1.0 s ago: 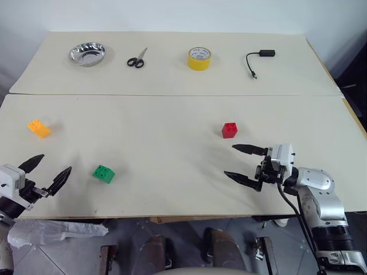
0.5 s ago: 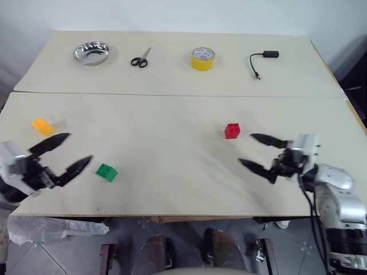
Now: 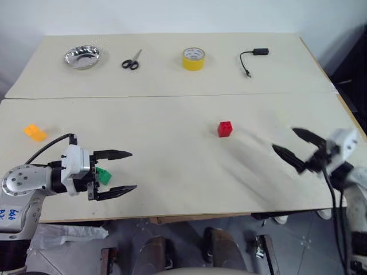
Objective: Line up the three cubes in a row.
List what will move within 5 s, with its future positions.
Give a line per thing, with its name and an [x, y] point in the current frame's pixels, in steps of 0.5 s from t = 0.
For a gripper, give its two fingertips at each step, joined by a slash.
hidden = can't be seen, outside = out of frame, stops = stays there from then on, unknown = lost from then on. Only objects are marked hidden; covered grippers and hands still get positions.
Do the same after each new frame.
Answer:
red toy block: [225, 129] [228, 130] [220, 138] [208, 149] [197, 159] [197, 167] stops
green toy block: [102, 176] [104, 175] [103, 175] [102, 175] [102, 175] [102, 175] [100, 175] [103, 173] [103, 174] [135, 168] [170, 167]
orange toy block: [35, 132] [39, 129] [37, 129] [37, 129] [36, 129] [36, 129] [33, 131] [39, 128] [38, 128] [44, 124] [41, 127]
left gripper: [132, 154]/[137, 186] [134, 154]/[139, 185] [131, 154]/[138, 184] [127, 154]/[135, 184] [123, 155]/[133, 183] [123, 154]/[134, 183] [30, 166]/[55, 180] [58, 184]/[80, 199] [92, 168]/[110, 176] [130, 163]/[139, 172] [169, 159]/[171, 176]
right gripper: [291, 128]/[272, 144] [240, 113]/[218, 121] [223, 126]/[209, 137] [209, 139]/[201, 152] [194, 151]/[193, 166] [193, 159]/[194, 175] [217, 136]/[220, 170] [218, 149]/[221, 182] [217, 154]/[220, 187] [227, 155]/[226, 188] [240, 155]/[235, 187]

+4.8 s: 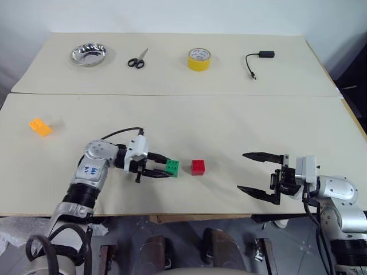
green toy block: [172, 168] [167, 167] stops
orange toy block: [40, 127] [42, 126] [42, 126] [41, 127] [44, 125] [47, 125] [66, 129] [85, 132] [110, 143] [132, 159] [132, 164]
left gripper: [171, 160]/[173, 175] [166, 159]/[167, 177] [146, 154]/[149, 175] [48, 168]/[67, 179] [4, 162]/[30, 159] [19, 129]/[45, 120] [46, 130]/[66, 129] [72, 131]/[87, 138] [104, 139]/[112, 151] [128, 152]/[132, 166] [130, 156]/[132, 171]
right gripper: [242, 155]/[237, 186] [238, 156]/[233, 187] [229, 154]/[226, 187] [206, 144]/[206, 181] [198, 139]/[198, 177] [196, 140]/[198, 178] [202, 144]/[203, 180] [208, 148]/[208, 182] [215, 151]/[214, 184] [222, 153]/[220, 186] [224, 154]/[222, 187]

